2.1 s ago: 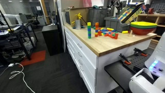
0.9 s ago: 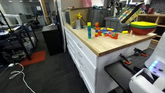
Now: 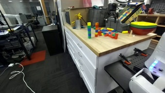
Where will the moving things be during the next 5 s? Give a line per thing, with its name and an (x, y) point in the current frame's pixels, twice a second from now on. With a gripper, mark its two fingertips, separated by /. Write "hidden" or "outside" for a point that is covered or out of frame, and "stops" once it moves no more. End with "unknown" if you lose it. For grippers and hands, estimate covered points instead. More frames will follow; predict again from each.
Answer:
gripper: (115, 23)/(107, 23) (116, 25)/(108, 25) (114, 26)/(107, 25) (116, 30)/(109, 28) (120, 32)/(113, 30) (122, 34)/(115, 32) (118, 33)/(112, 32) (119, 34)/(112, 33) (119, 35)/(115, 34) (119, 35)/(116, 35) (115, 34)/(113, 33)

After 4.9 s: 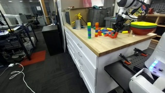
red cylinder block: (116, 35) (110, 35) (105, 36) (102, 37) (100, 37) stops
gripper: (117, 34)/(114, 34) (111, 34)/(109, 34) (106, 35)/(103, 35) (102, 36)/(100, 36) (100, 35)/(98, 36) (100, 35)/(98, 36) (101, 36)/(98, 37) (102, 36)/(96, 37) (104, 36)/(97, 37) (105, 37)/(98, 38) (102, 37)/(96, 38)

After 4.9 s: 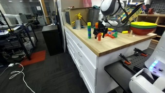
red cylinder block: (99, 38) (99, 37) (97, 37) (97, 37) (97, 37) (97, 37) (99, 37) (106, 37) (112, 35) (114, 34) (114, 34)
gripper: (103, 37)/(96, 38) (100, 35)/(94, 36) (99, 35)/(93, 36) (100, 35)/(94, 35) (100, 35)/(94, 35) (101, 37)/(95, 37) (100, 38)/(97, 38) (108, 37)/(105, 38) (114, 35)/(111, 36) (117, 34)/(115, 35) (115, 34)/(114, 36)

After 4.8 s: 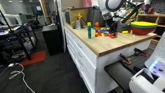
red cylinder block: (114, 34) (114, 34) (113, 33) (112, 33) (111, 34) (108, 39) (105, 37) (103, 34) (101, 33) (100, 36) (101, 38)
gripper: (116, 34)/(114, 36) (115, 33)/(114, 36) (114, 33)/(113, 36) (113, 33)/(112, 35) (112, 32)/(112, 35) (110, 38)/(109, 40) (107, 37)/(105, 38) (104, 35)/(101, 35) (102, 35)/(99, 34) (102, 37)/(98, 36) (102, 39)/(99, 38)

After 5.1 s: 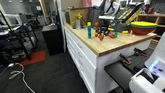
gripper: (102, 39)/(99, 38) (103, 39)/(100, 39) (103, 39)/(100, 38) (103, 40)/(100, 39) (103, 40)/(100, 39) (103, 39)/(100, 39) (103, 39)/(99, 39) (105, 38)/(97, 37) (109, 37)/(101, 35) (114, 36)/(106, 34) (116, 33)/(109, 31)

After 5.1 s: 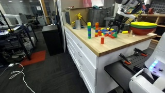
gripper: (117, 33)/(110, 31) (118, 36)/(111, 34) (114, 34)/(107, 33) (114, 33)/(107, 33) (118, 32)/(112, 33) (121, 32)/(115, 34) (121, 34)/(115, 36) (122, 34)/(115, 35) (124, 35)/(117, 35) (123, 35)/(116, 35) (122, 36)/(115, 36)

